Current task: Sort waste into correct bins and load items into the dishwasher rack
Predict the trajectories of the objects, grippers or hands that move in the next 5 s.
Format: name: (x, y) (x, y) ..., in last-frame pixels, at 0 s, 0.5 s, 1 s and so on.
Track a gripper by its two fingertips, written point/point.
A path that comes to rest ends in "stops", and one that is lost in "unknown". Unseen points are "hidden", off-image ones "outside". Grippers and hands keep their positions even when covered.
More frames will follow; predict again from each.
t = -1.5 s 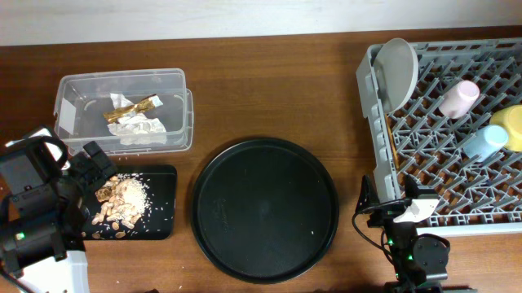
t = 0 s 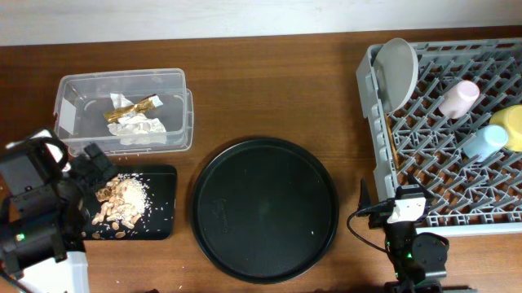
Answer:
robot's left gripper: (57, 185)/(101, 156) (128, 189)/(170, 178) (156, 195)/(196, 194) (150, 188)/(192, 189) (142, 183)/(186, 185) (141, 186)/(186, 188) stops

